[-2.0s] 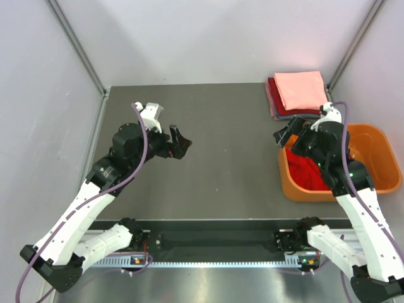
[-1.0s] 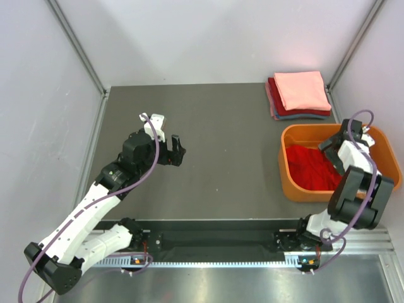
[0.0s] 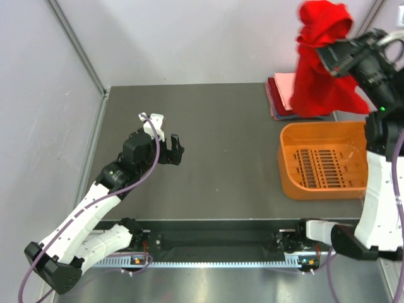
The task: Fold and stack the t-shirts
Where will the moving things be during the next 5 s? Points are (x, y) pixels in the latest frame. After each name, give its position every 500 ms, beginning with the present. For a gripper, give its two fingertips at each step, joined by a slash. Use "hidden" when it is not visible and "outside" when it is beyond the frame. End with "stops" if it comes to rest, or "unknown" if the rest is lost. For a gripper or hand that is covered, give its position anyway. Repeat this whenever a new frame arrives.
red t-shirt: (325, 66) (248, 125) (211, 153) (211, 153) (208, 149) (202, 141) stops
robot's left gripper: (163, 144)/(183, 148) (153, 147)/(174, 148) (172, 181)/(187, 179) (186, 187)/(199, 184) (194, 187)/(194, 187) (163, 126)/(163, 126) (161, 127)/(169, 125) (199, 178)/(208, 177) (213, 176)/(214, 176) (186, 166)/(186, 166) (175, 169)/(175, 169)
robot's right gripper: (314, 39)/(314, 39) (226, 98)/(232, 100) (241, 119)/(252, 122) (249, 131)/(261, 133) (249, 132)/(261, 134) (250, 134)/(262, 136) (251, 138)/(262, 139) (249, 143)/(260, 144) (242, 150)/(253, 151) (226, 148)/(239, 146) (226, 154)/(228, 154)

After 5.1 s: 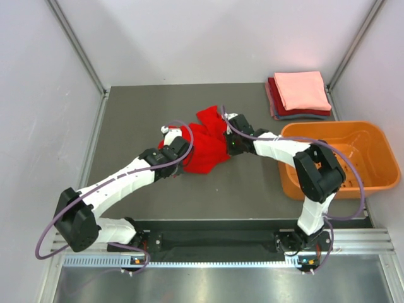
red t-shirt: (201, 142) (201, 151) (199, 163) (203, 169) (203, 169) (198, 146) (189, 106) (194, 125) (194, 143) stops
robot's left gripper: (174, 168)/(174, 168) (178, 132)/(178, 132) (133, 135)/(133, 135) (136, 155)/(136, 155) (142, 158)/(142, 158) (141, 150)/(141, 150) (105, 78)/(105, 78) (127, 163)/(127, 163) (127, 160)/(127, 160) (133, 161)/(133, 161) (134, 160)/(134, 160)
robot's right gripper: (228, 152)/(228, 152) (262, 115)/(262, 115) (220, 128)/(224, 127) (217, 129)/(226, 129) (232, 157)/(240, 157) (233, 138)/(233, 138) (247, 67)/(247, 67) (248, 163)/(251, 162) (237, 134)/(244, 134) (239, 118)/(244, 121) (232, 125)/(236, 128)

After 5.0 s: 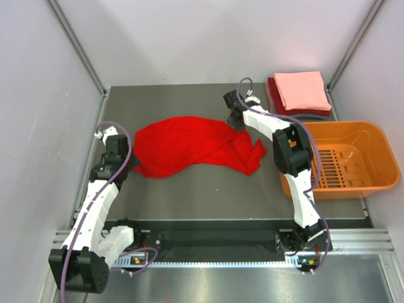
red t-shirt: (194, 145) (194, 145) (194, 145) (203, 142) (205, 145) (196, 129) (190, 88) (192, 109) (194, 130) stops
robot's left gripper: (134, 160)/(134, 160) (134, 160)/(134, 160) (134, 160)/(134, 160) (134, 147)/(134, 147) (107, 127)/(107, 127) (121, 87)/(121, 87) (110, 26)/(110, 26) (127, 129)/(127, 129) (134, 177)/(135, 176) (124, 163)/(132, 159) (130, 167)/(135, 164)
robot's right gripper: (231, 126)/(236, 129) (233, 127)/(237, 130) (239, 128)/(239, 128) (258, 112)/(258, 112) (301, 120)/(301, 120) (241, 52)/(241, 52) outside (259, 116)/(259, 116) (254, 154)/(254, 154) (259, 150)/(259, 150) (258, 151)/(258, 151)

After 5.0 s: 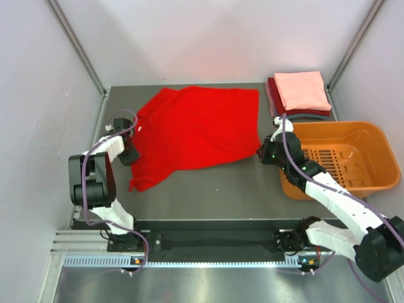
red t-shirt: (194, 131) (194, 126) (195, 124) (195, 124) (195, 124) (195, 124) (195, 124) (195, 124) (192, 118) (192, 121) (193, 145)
robot's left gripper: (132, 164)/(134, 162) (132, 125)/(132, 125) (119, 133)/(125, 130) (125, 170)/(130, 166) (128, 171)/(132, 167) (126, 169)/(131, 165) (128, 167)/(132, 164) (130, 164)/(131, 163) (121, 136)/(121, 136) (83, 85)/(83, 85) (63, 85)/(63, 85)
robot's right gripper: (258, 150)/(258, 150) (260, 149)/(260, 149) (255, 148)/(255, 148) (252, 149)/(252, 149) (254, 149)/(254, 149) (254, 149)/(254, 149) (254, 149)/(254, 149) (253, 150)/(253, 150) (256, 132)/(256, 132) (288, 105)/(288, 105) (309, 101)/(309, 101)

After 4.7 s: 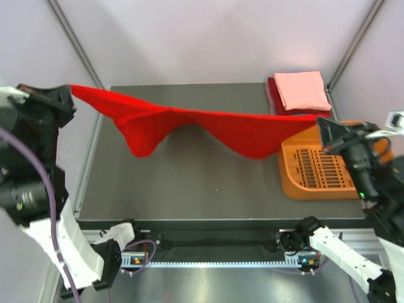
red t-shirt: (193, 124) (193, 164) (187, 96) (180, 89) (194, 130) (190, 127) (190, 130) (189, 170) (183, 157) (209, 61) (194, 98)
robot's left gripper: (67, 84)/(67, 84) (90, 75)/(90, 75) (81, 32)/(81, 32) (87, 77)/(87, 77) (112, 172)/(112, 172) (103, 158)/(103, 158) (42, 73)/(42, 73) (30, 66)/(30, 66) (93, 40)/(93, 40) (88, 15)/(88, 15) (92, 93)/(92, 93)
robot's right gripper: (319, 115)/(319, 115) (263, 78)/(263, 78) (252, 19)/(252, 19) (268, 68)/(268, 68) (247, 160)/(247, 160) (257, 161)/(257, 161) (315, 103)/(315, 103) (350, 100)/(350, 100) (252, 54)/(252, 54) (295, 5)/(295, 5) (272, 98)/(272, 98)

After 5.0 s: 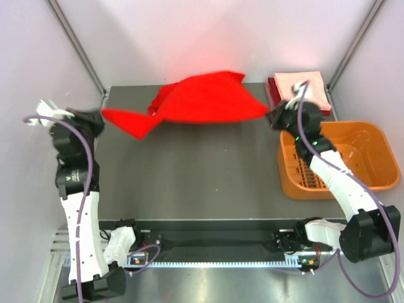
red t-shirt: (193, 102) (197, 126) (199, 136) (199, 136) (201, 140) (201, 142) (201, 141) (201, 140) (201, 136) stops
robot's left gripper: (98, 110)/(98, 110) (115, 167)/(115, 167) (110, 169)/(110, 169) (107, 164)/(107, 164) (112, 170)/(112, 170) (132, 173)/(132, 173) (124, 157)/(124, 157) (129, 149)/(129, 149) (135, 136)/(135, 136) (138, 127)/(138, 127) (138, 123)/(138, 123)
robot's right gripper: (266, 113)/(266, 113) (265, 166)/(265, 166) (267, 174)/(267, 174) (264, 177)/(264, 177) (270, 186)/(270, 186) (265, 180)/(265, 180) (269, 183)/(269, 183) (268, 178)/(268, 178) (272, 173)/(272, 173) (270, 168)/(270, 168) (270, 165)/(270, 165)

